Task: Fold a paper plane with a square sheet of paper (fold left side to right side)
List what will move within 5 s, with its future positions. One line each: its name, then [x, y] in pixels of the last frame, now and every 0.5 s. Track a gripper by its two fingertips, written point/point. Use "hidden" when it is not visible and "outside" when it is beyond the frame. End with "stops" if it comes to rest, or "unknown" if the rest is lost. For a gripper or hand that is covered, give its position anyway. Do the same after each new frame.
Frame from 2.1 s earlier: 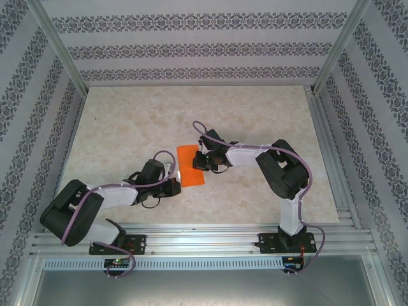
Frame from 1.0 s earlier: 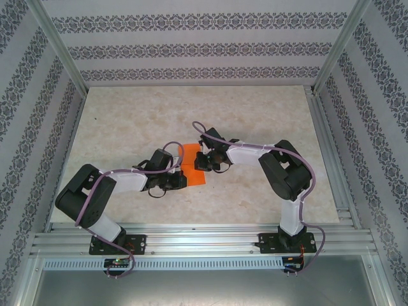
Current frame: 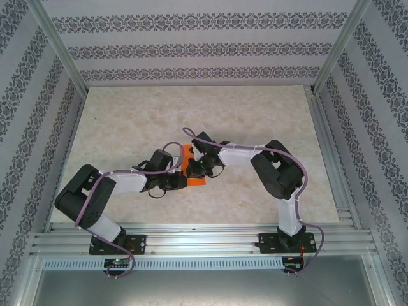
orange paper sheet: [192, 165] [195, 165] [197, 165] [196, 167] [196, 167] [196, 167] [196, 166] [196, 165] [198, 158] [204, 139] [202, 135]
robot's left gripper: [186, 185]/[186, 185] [186, 183]/[186, 183] [183, 184]/[185, 184] [182, 164]/[191, 164] [189, 170]/[192, 170] [192, 165]/[192, 165] [190, 165]/[190, 165] [188, 165]/[188, 165] [171, 159]/[182, 158] [176, 154]/[182, 147] [191, 151]/[194, 148]
robot's right gripper: [189, 177]/[189, 177] [199, 168]/[200, 168] [217, 155]/[221, 156] [218, 162]/[226, 164] [213, 162]/[221, 165] [205, 157]/[212, 161] [199, 160]/[204, 164] [199, 160]/[201, 163] [202, 158]/[202, 159] [211, 135]/[211, 135] [207, 136]/[207, 136]

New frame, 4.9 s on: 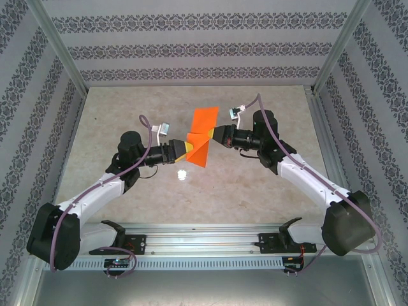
orange paper sheet: [201, 136] [203, 134] [203, 134] [202, 141] [198, 160] [199, 163] stops
robot's left gripper: [190, 152]/[193, 148] [193, 149]/[194, 148] [192, 151]/[192, 151] [193, 159]/[193, 159] [195, 171]/[197, 174] [181, 157]/[198, 164] [170, 165]/[185, 163] [176, 170]/[191, 167] [180, 173]/[193, 169] [186, 174]/[194, 171] [188, 172]/[192, 170]
robot's right gripper: [208, 135]/[208, 135] [208, 134]/[208, 134] [220, 134]/[223, 136] [271, 149]/[282, 153] [280, 157]/[292, 162] [255, 154]/[263, 157] [209, 150]/[216, 152] stops

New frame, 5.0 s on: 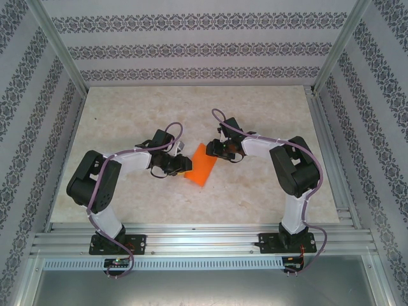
robot's left gripper: [188, 172]/[192, 170] [187, 171]/[193, 168] [189, 168]/[192, 167] [193, 168]/[193, 168] [191, 168]/[191, 168] [191, 168]/[191, 168] [189, 169]/[192, 167] [180, 162]/[191, 156] [196, 151]/[200, 149] [204, 152]/[207, 151] [208, 154]/[210, 153]
robot's right gripper: [208, 153]/[216, 155] [208, 153]/[216, 155] [208, 153]/[216, 155] [207, 158]/[218, 158] [185, 180]/[198, 172] [183, 182]/[192, 174] [187, 177]/[187, 177] [193, 178]/[193, 178] [198, 182]/[198, 182] [200, 178]/[200, 178] [208, 170]/[208, 170]

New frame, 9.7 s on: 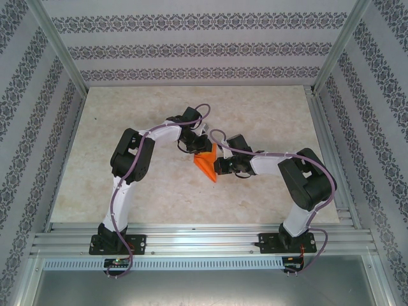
robot's left gripper: [208, 153]/[211, 153] [208, 153]/[212, 152] [201, 140]/[205, 139] [205, 162]/[207, 161] [208, 164]/[210, 163] [203, 169]/[206, 169] stops
robot's right gripper: [215, 168]/[215, 168] [214, 169]/[214, 169] [213, 169]/[214, 169] [213, 169]/[213, 169] [213, 169]/[213, 169] [212, 169]/[212, 169] [212, 169]/[214, 169] [206, 178]/[206, 178] [206, 180]/[206, 180] [208, 184]/[208, 184] [212, 188]/[212, 188]

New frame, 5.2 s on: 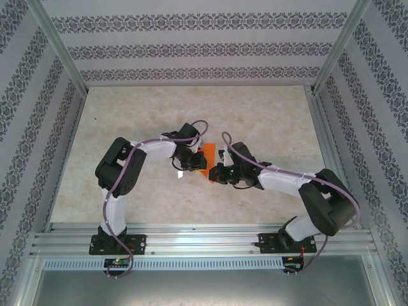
robot's left gripper: [203, 170]/[205, 170] [203, 170]/[205, 170] [203, 170]/[205, 170] [204, 171]/[206, 171] [204, 172]/[206, 172] [204, 172]/[206, 172] [203, 169]/[207, 168] [205, 168]/[206, 168] [211, 176]/[211, 176] [208, 180]/[208, 180] [206, 177]/[206, 177]
robot's right gripper: [208, 178]/[208, 178] [208, 178]/[208, 178] [206, 179]/[206, 179] [210, 182]/[210, 182] [218, 190]/[218, 190] [211, 183]/[211, 183] stops

